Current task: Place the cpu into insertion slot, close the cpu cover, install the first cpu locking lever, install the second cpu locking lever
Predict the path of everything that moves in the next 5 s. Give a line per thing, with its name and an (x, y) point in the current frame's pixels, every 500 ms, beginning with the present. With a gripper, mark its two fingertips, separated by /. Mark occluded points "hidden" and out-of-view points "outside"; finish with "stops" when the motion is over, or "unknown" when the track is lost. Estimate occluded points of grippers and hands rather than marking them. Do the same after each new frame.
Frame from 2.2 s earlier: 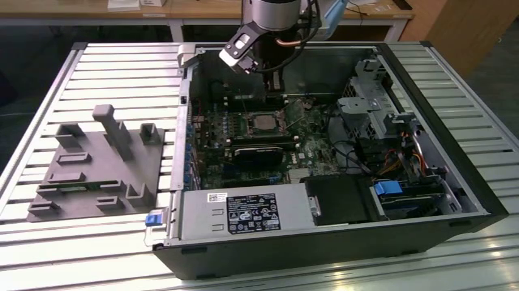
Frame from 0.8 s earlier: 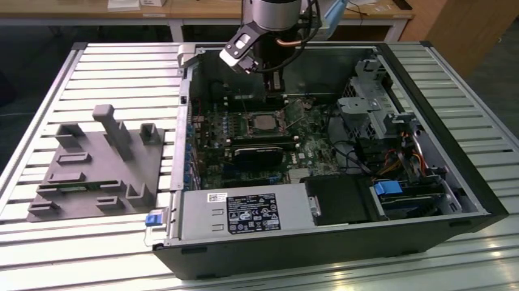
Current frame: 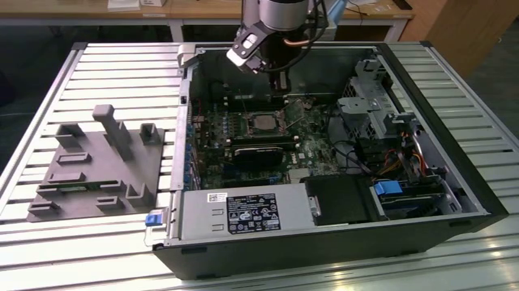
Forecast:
gripper: (276, 102)/(276, 102) (284, 102)/(284, 102) (293, 102)/(293, 102) (302, 102)/(302, 101) (310, 101)/(310, 101) (314, 102)/(314, 102) (314, 105)/(314, 105) (313, 108)/(313, 108) (312, 111)/(312, 111) stops

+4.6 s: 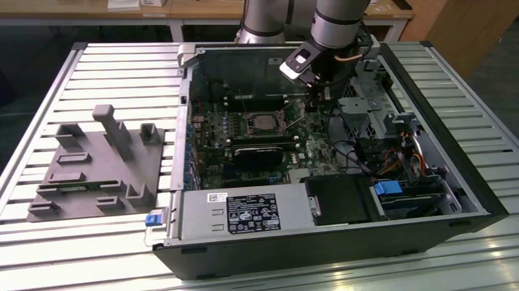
metal CPU locking lever: (294, 122) (293, 121) (292, 121) (291, 120) (289, 120) (287, 119) (284, 118) (282, 118) (281, 118) stops
gripper: (312, 111)/(312, 111) (307, 112)/(307, 112) (302, 112)/(302, 112) (301, 112)/(301, 112) (298, 112)/(298, 112) (294, 111)/(294, 111) (289, 111)/(289, 111) (287, 111)/(287, 111) (286, 111)/(286, 111) (287, 112)/(287, 112) (279, 113)/(279, 113)

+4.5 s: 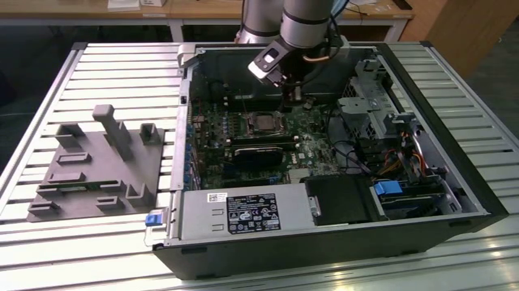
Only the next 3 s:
gripper: (287, 112)/(287, 112) (279, 113)/(279, 113) (274, 114)/(274, 114) (268, 116)/(268, 116) stops

